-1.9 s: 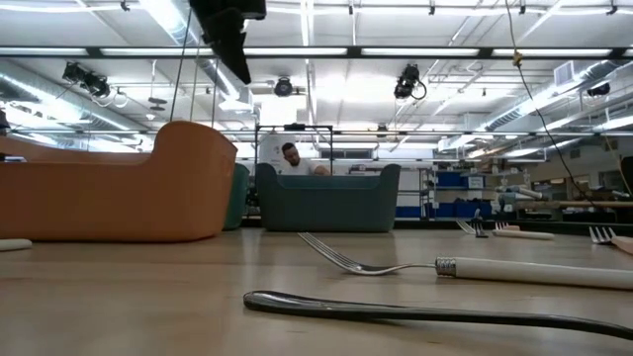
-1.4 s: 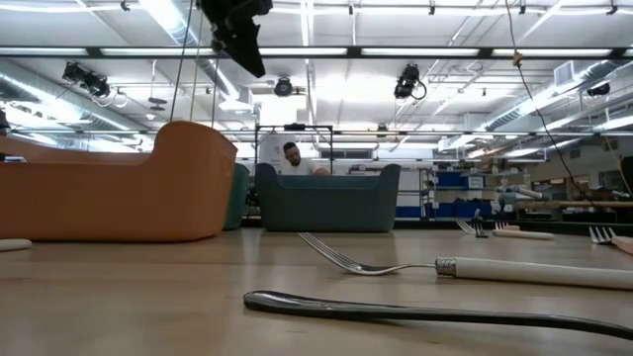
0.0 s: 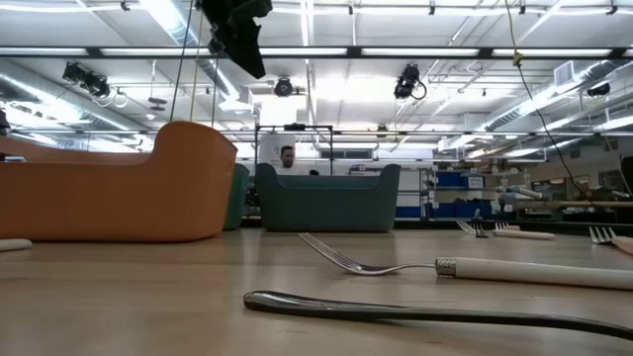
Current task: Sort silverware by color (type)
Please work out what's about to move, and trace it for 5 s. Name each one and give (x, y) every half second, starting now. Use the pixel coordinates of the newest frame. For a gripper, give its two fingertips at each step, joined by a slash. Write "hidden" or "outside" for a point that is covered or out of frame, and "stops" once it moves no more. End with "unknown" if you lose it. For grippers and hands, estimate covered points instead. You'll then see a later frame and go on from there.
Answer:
pink-handled fork: hidden hidden (539, 108) (411, 79) (341, 35) (338, 37) (339, 48) (337, 49) (294, 44) (176, 45) (146, 52)
robot's left gripper: (260, 78)/(264, 76) (255, 81)/(259, 79) (259, 79)/(262, 75) (291, 55)/(294, 49) (314, 23)/(318, 15) (335, 29)/(339, 20) (346, 35)/(347, 32) (343, 37)/(344, 37) (314, 32)/(314, 32) (200, 43)/(200, 43) (170, 54)/(170, 54)
robot's right gripper: outside outside outside (383, 78)/(387, 80) (336, 32)/(340, 35) (335, 42)/(338, 44) (336, 48)/(339, 50) (333, 46)/(341, 53) (348, 28)/(357, 33) (361, 24)/(370, 28) (361, 25)/(370, 28)

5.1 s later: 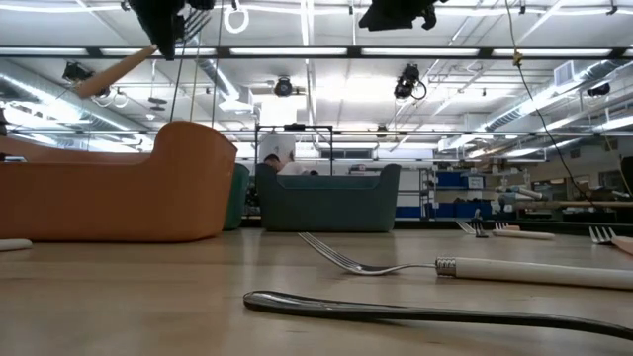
robot's left gripper: (172, 62)/(171, 62) (166, 112)/(166, 112) (101, 159)/(100, 158) (119, 165)/(114, 161) (180, 109)/(177, 105) (200, 51)/(199, 49) (180, 28)/(180, 25) (184, 22)/(184, 20) stops
robot's right gripper: (361, 25)/(370, 29) (361, 33)/(369, 36) (361, 34)/(369, 36) (367, 41)/(376, 42) (399, 60)/(408, 60) (459, 115)/(469, 115) (486, 143)/(496, 142) (479, 191)/(494, 192) (460, 187)/(476, 189) (476, 205)/(492, 206) (495, 209)/(512, 209)

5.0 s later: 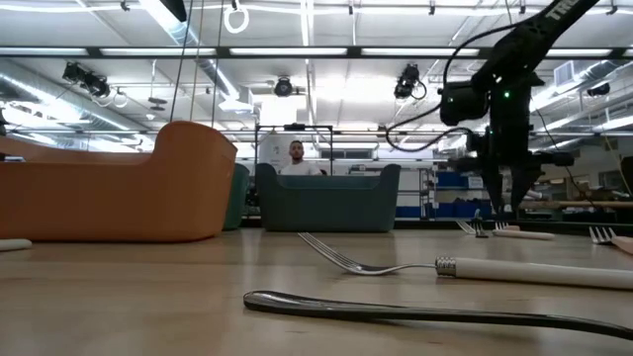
pink-handled fork: (507, 227) (505, 227) (501, 227) (500, 227) (500, 227) (506, 219) (474, 174) (412, 114) (375, 58) (363, 54) (365, 56)
robot's left gripper: (185, 22)/(186, 19) (185, 22)/(186, 19) (185, 22)/(186, 19) (185, 22)/(186, 19) (184, 23)/(185, 20) (184, 23)/(185, 20) (186, 23)/(188, 20) (222, 21)/(225, 17) (310, 30)/(314, 26) (347, 63)/(352, 60) (356, 56)/(360, 51)
robot's right gripper: (496, 211)/(513, 211) (500, 239)/(517, 237) (503, 237)/(516, 236) (507, 238)/(517, 236) (507, 239)/(517, 238) (511, 223)/(521, 222) (475, 179)/(484, 181) (405, 114)/(411, 119) (371, 69)/(374, 75) (362, 71)/(366, 76) (365, 76)/(369, 80)

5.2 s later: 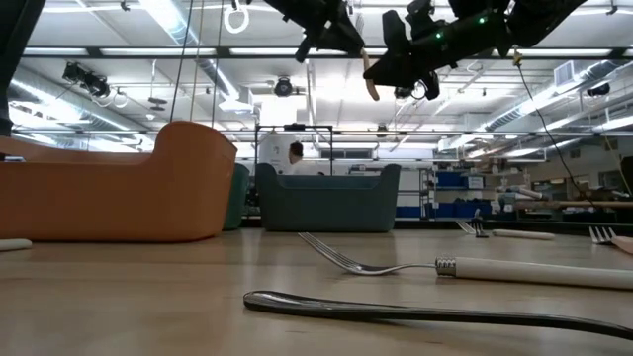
pink-handled fork: (365, 56) (365, 58) (365, 60) (334, 56) (281, 47) (206, 67) (115, 105) hidden hidden hidden hidden
robot's left gripper: (359, 50)/(364, 44) (360, 44)/(365, 38) (362, 47)/(366, 42) (368, 53)/(368, 52) (326, 37)/(327, 37) (195, 46)/(194, 45) (131, 103)/(131, 102) (120, 140)/(118, 138) (141, 130)/(139, 123) (220, 36)/(222, 26) outside
robot's right gripper: (365, 77)/(370, 82) (363, 77)/(367, 82) (362, 77)/(366, 82) (360, 71)/(362, 74) (365, 67)/(366, 69) (370, 79)/(371, 81) (370, 79)/(371, 80) (370, 80)/(372, 82) (372, 79)/(373, 80) (383, 96)/(386, 98) (388, 72)/(389, 83)

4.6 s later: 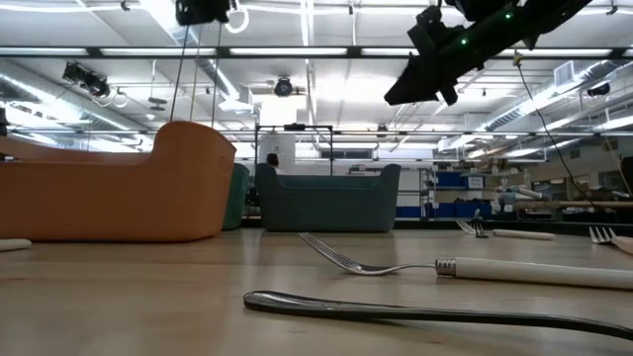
white-handled fork: (475, 267) (475, 267) (475, 267) (475, 267) (475, 267) (478, 266) (479, 266) (480, 261) (384, 111) (363, 131) (350, 151)
robot's left gripper: (226, 21)/(227, 10) outside outside outside outside outside outside outside outside (237, 13)/(239, 6) (252, 48)/(258, 45)
robot's right gripper: (384, 99)/(388, 103) (394, 59)/(395, 71) (460, 56)/(459, 75) (428, 117)/(425, 132) (450, 210)/(442, 217) (479, 276)/(466, 273) (477, 307)/(472, 302) (458, 259)/(454, 258) (379, 113)/(381, 116) (344, 121)/(346, 121) (351, 154)/(353, 153)

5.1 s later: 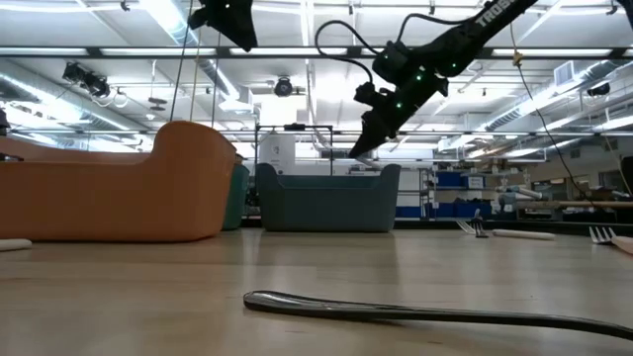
robot's left gripper: (250, 51)/(256, 48) (248, 60)/(254, 57) (248, 61)/(254, 59) (250, 60)/(255, 57) (249, 60)/(254, 57) (248, 61)/(251, 59) (248, 61)/(249, 60) (247, 61)/(248, 60) (248, 61)/(250, 60) (248, 61)/(250, 60) (255, 57)/(258, 55)
robot's right gripper: (350, 153)/(351, 153) (350, 176)/(351, 175) (348, 171)/(350, 170) (351, 172)/(354, 170) (393, 134)/(397, 131) (479, 130)/(488, 132) (557, 106)/(574, 107) outside outside outside outside

